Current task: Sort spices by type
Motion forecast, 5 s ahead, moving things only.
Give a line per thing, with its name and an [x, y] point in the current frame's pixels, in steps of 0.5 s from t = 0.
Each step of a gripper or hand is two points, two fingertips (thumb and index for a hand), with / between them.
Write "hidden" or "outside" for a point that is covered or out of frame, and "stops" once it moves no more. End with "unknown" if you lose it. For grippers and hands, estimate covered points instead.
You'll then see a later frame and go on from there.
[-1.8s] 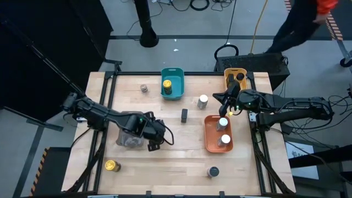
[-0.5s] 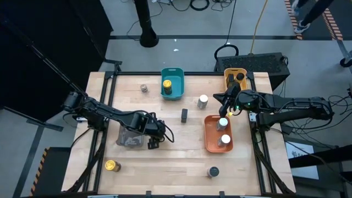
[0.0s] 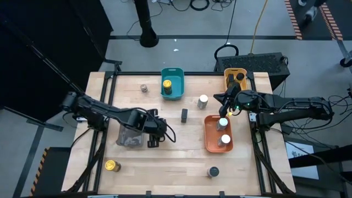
spice jar with yellow lid: hidden [169, 92] [173, 80] [174, 77] [174, 74] [176, 75] [176, 78] [175, 77] hidden hidden [175, 77]
human hand: outside outside outside outside [147, 194]/[158, 182] [152, 191]/[163, 179] [154, 190]/[164, 178] [155, 189]/[166, 175] outside outside outside
robot's left gripper: [161, 125]/[161, 134] [168, 84]/[169, 93] [170, 71]/[171, 79] [175, 63]/[175, 71] [174, 68]/[174, 76] [178, 70]/[177, 77] [178, 73]/[178, 80] [178, 72]/[179, 80] [177, 68]/[178, 77] [180, 61]/[183, 70] [178, 90]/[180, 101]

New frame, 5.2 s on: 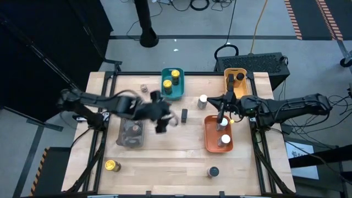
robot's left gripper: [172, 104]/[174, 115] [156, 115]/[159, 127] [152, 117]/[155, 128] [149, 133]/[150, 145] [150, 130]/[152, 142] [151, 124]/[154, 135] [152, 109]/[156, 120] [143, 105]/[147, 114] [127, 128]/[131, 136] [121, 144]/[125, 153] [132, 140]/[135, 150]
robot's right gripper: [207, 99]/[207, 99] [204, 101]/[204, 101] [205, 100]/[205, 100] [199, 120]/[199, 120] [203, 120]/[203, 120] [210, 126]/[210, 126] [210, 126]/[210, 126] [209, 121]/[209, 121] [206, 115]/[206, 115] [204, 120]/[204, 120] [208, 143]/[208, 143]

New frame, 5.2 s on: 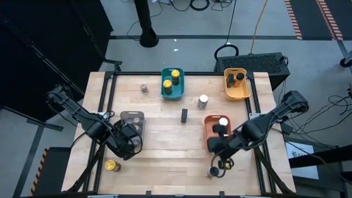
spice jar with black lid: [213, 172] hidden hidden hidden hidden hidden hidden hidden hidden [221, 71] [230, 78]
robot's left gripper: [134, 136]/[137, 146] [136, 133]/[139, 143] [137, 130]/[141, 140] [138, 128]/[141, 138] [138, 128]/[141, 138] [138, 128]/[141, 138] [138, 127]/[142, 137] [139, 125]/[142, 136] [140, 122]/[143, 133] stops
robot's right gripper: [210, 151]/[210, 151] [222, 178]/[222, 178] [217, 178]/[215, 169] [215, 180]/[213, 167] [214, 178]/[213, 165] [214, 177]/[213, 165] [214, 177]/[213, 167] [207, 176]/[206, 168] [202, 125]/[203, 118] [213, 77]/[218, 73] [231, 78]/[237, 76]

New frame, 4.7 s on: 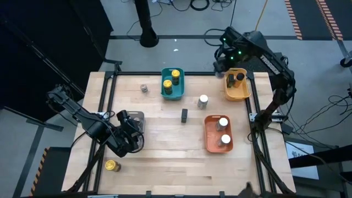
spice jar with black lid: [221, 71] [236, 83] [235, 81] [234, 83] [233, 86] stops
robot's right gripper: [221, 71]/[227, 68] [234, 81]/[239, 79] [234, 81]/[240, 79] [233, 82]/[239, 81] [230, 87]/[236, 86] [229, 89]/[236, 87] [230, 84]/[237, 83] [229, 72]/[236, 69] [218, 84]/[225, 79] [200, 95]/[206, 89] [201, 97]/[207, 92]

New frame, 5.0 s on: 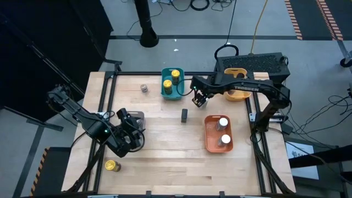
spice jar with white lid: [202, 102] [202, 102] [202, 102] [202, 102] [201, 102] [207, 119] [211, 138] stops
robot's right gripper: [201, 97]/[207, 92] [201, 99]/[207, 93] [200, 101]/[206, 95] [200, 103]/[205, 98] [201, 102]/[205, 98] [211, 124]/[210, 117] [215, 139]/[214, 132] [215, 142]/[213, 135] [214, 143]/[213, 136] [215, 143]/[213, 132] [210, 138]/[209, 127]

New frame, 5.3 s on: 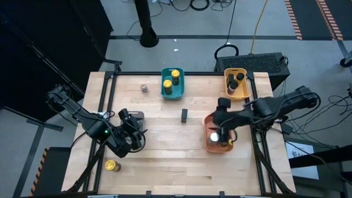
robot's left gripper: [143, 119]/[148, 129] [144, 120]/[149, 130] [148, 119]/[153, 129] [148, 100]/[153, 107] [141, 83]/[146, 90] [139, 81]/[145, 87] [140, 81]/[146, 87] [141, 83]/[146, 88] [141, 85]/[147, 90] [143, 87]/[146, 91] [143, 92]/[146, 97]
robot's right gripper: [209, 128]/[209, 117] [200, 128]/[199, 118] [204, 113]/[207, 105] [206, 111]/[209, 103] [206, 109]/[209, 101] stops

